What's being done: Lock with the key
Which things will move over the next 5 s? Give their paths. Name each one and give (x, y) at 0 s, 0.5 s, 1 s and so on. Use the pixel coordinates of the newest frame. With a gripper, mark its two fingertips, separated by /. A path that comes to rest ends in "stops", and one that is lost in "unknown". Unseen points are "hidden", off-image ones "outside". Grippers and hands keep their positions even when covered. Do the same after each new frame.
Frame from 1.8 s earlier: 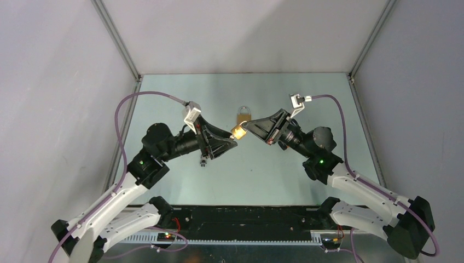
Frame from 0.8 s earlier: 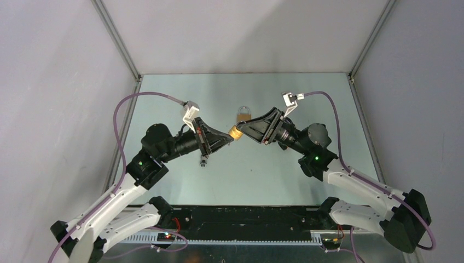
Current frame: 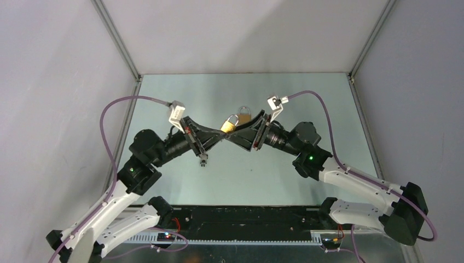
medium brass padlock: (230, 124) (229, 124) (232, 125) (248, 118) (259, 138) (261, 159) (255, 154) stops
small silver key: (223, 134) (223, 135) (224, 136) (228, 136) (238, 141) (249, 148) (251, 148) (249, 156) stops
robot's left gripper: (226, 133)/(226, 133) (223, 128)/(223, 128) (229, 133)/(229, 133) (229, 134)/(229, 134) (239, 134)/(239, 134) (252, 146)/(252, 146) (253, 144)/(254, 144) (247, 150)/(256, 147) (221, 147)/(237, 142) (194, 146)/(213, 147) (202, 145)/(212, 147)
robot's right gripper: (226, 134)/(228, 130) (226, 134)/(229, 128) (229, 124)/(229, 122) (244, 116)/(244, 115) (257, 129)/(257, 129) (260, 159)/(261, 160) (254, 150)/(257, 153) (258, 149)/(260, 152) (261, 148)/(265, 151) (257, 150)/(266, 154) (257, 151)/(265, 155)

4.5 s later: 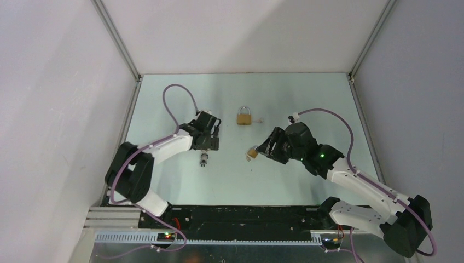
long-shackle brass padlock: (207, 147) (207, 147) (207, 147) (210, 147) (216, 149) hidden (228, 153) (232, 155) (233, 157) stops
key with figurine keychain: (204, 159) (204, 159) (204, 159) (205, 159) (209, 161) (215, 162) (222, 166) (224, 169) (224, 171) stops
robot's left gripper: (194, 146)/(213, 147) (202, 145)/(212, 147) (204, 147)/(215, 149) (210, 149)/(211, 149) (216, 155)/(218, 155) (217, 152)/(219, 153) (226, 156)/(227, 157) (230, 159)/(231, 160) (229, 163)/(230, 165) stops
robot's right gripper: (257, 150)/(266, 154) (257, 151)/(265, 155) (255, 153)/(262, 157) (255, 148)/(262, 152) (248, 148)/(254, 151) (235, 147)/(242, 150) (234, 141)/(239, 139) (241, 146)/(243, 138) (239, 156)/(238, 148) (238, 158)/(238, 149) (234, 153)/(234, 152)

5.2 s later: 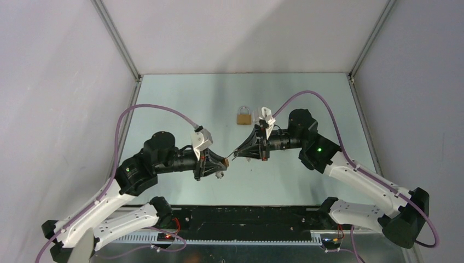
long-shackle brass padlock: (230, 159) (230, 152) (232, 142) (233, 134) (232, 132) (230, 134) (230, 136) (230, 139) (231, 141) (232, 146) (231, 147)
key with figurine keychain: (220, 172) (222, 161) (223, 151) (224, 148) (223, 147) (220, 150) (220, 152) (222, 154) (223, 156) (225, 162) (224, 164)
robot's left gripper: (226, 164)/(226, 165) (219, 146)/(229, 167) (222, 134)/(231, 154) (232, 125)/(238, 140) (234, 133)/(236, 143) (230, 131)/(234, 144) (230, 136)/(230, 138) (231, 142)/(231, 142) (233, 146)/(233, 146) (234, 152)/(234, 152) (232, 151)/(232, 151)
robot's right gripper: (234, 153)/(234, 153) (238, 147)/(238, 147) (241, 135)/(241, 135) (244, 126)/(244, 126) (243, 125)/(243, 125) (242, 126)/(242, 126) (240, 128)/(240, 128) (238, 130)/(238, 130) (238, 133)/(238, 133) (233, 138)/(233, 138) (230, 140)/(230, 140)

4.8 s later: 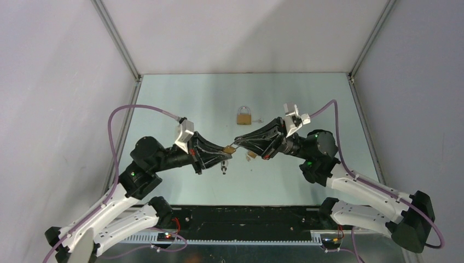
long-shackle brass padlock: (231, 148) (230, 145) (231, 132) (236, 140) (235, 141) (233, 141) (235, 137) (237, 138) (239, 142) stops
key with figurine keychain: (224, 164) (223, 162) (225, 151) (228, 159) (228, 160) (227, 160) (229, 154) (231, 154) stops
robot's left gripper: (233, 153)/(233, 153) (232, 149)/(232, 149) (231, 138)/(231, 138) (235, 144)/(235, 144) (237, 149)/(237, 150) (234, 147)/(234, 147) (232, 138)/(235, 153) (235, 139)/(238, 153) (240, 142)/(242, 149) (240, 144)/(242, 151) (241, 147)/(242, 151)
robot's right gripper: (232, 141)/(232, 141) (228, 136)/(228, 136) (242, 135)/(243, 129) (243, 137)/(244, 124) (228, 135)/(228, 131) (228, 138)/(228, 131) (230, 130)/(230, 130) (236, 127)/(236, 127) (233, 135)/(233, 135) stops

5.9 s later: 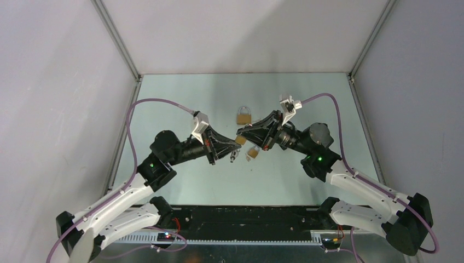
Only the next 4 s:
long-shackle brass padlock: (242, 137) (247, 132) (252, 127) (238, 140) (217, 160) (212, 163) stops
key with figurine keychain: (234, 154) (231, 155) (228, 155) (212, 155) (197, 160) (196, 166) stops
robot's left gripper: (241, 144)/(241, 144) (242, 148)/(242, 148) (239, 164)/(239, 164) (214, 135)/(214, 135) (206, 155)/(206, 155) (194, 157)/(206, 151) (180, 148)/(197, 139) (159, 140)/(178, 132) (139, 138)/(160, 133)
robot's right gripper: (238, 129)/(238, 129) (241, 131)/(241, 131) (259, 116)/(259, 116) (236, 127)/(236, 127) (209, 157)/(209, 157) (208, 160)/(208, 160) (203, 158)/(218, 155) (248, 115)/(269, 115) (338, 110)/(361, 120)

